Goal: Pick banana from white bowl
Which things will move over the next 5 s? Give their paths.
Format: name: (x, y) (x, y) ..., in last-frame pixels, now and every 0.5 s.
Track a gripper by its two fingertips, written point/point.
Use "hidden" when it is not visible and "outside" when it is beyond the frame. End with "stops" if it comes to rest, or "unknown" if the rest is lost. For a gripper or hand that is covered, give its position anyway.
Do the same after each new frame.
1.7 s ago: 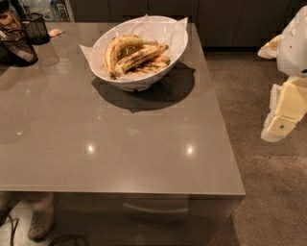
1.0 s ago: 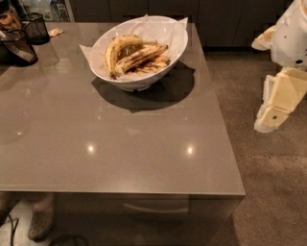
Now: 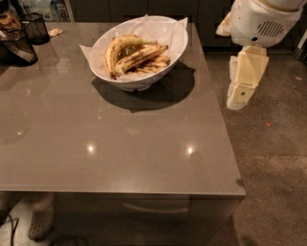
robot gripper: (233, 107)/(219, 32) (213, 91)/(194, 21) (193, 75)/(170, 11) (186, 71)/(163, 5) (176, 60)/(155, 0) (158, 45)/(143, 0) (151, 45)/(136, 0) (147, 52)/(133, 2) (142, 54)/(130, 8) (137, 49)/(130, 21) (135, 51)/(130, 29)

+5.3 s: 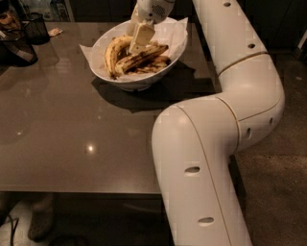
brown-spotted banana: (141, 57) (141, 57) (141, 57) (141, 57) (141, 57) (141, 57) (141, 57) (141, 57) (140, 56) (135, 55) (133, 57)
robot gripper: (134, 53)/(130, 33) (134, 58)/(129, 40) (135, 62)/(130, 44) (135, 66)/(131, 47) (136, 68)/(132, 49) (137, 67)/(133, 50) (136, 61)/(132, 50) (136, 60)/(132, 50) (135, 57)/(132, 48) (133, 46)/(130, 40) (133, 34)/(130, 30)

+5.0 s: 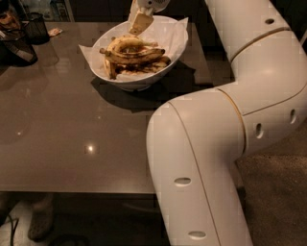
robot gripper: (133, 34)/(130, 30) (132, 35)/(129, 30) (133, 36)/(130, 29) (136, 47)/(130, 12) (138, 51)/(130, 1) (137, 52)/(132, 4) (135, 52)/(134, 12) (131, 51)/(132, 25) (130, 53)/(130, 33) (129, 57)/(128, 38) (130, 61)/(129, 42)

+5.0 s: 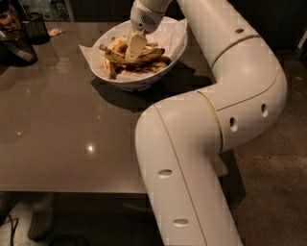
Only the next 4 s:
brown-spotted banana: (132, 56) (132, 56) (132, 56) (132, 56) (132, 57) (134, 48) (137, 45) (137, 45) (139, 50)
robot gripper: (130, 61)/(129, 42) (130, 63)/(129, 45) (130, 65)/(130, 49) (130, 65)/(129, 51) (130, 65)/(129, 51) (131, 56)/(130, 42) (134, 51)/(133, 37) (133, 51)/(133, 38) (135, 57)/(135, 42)

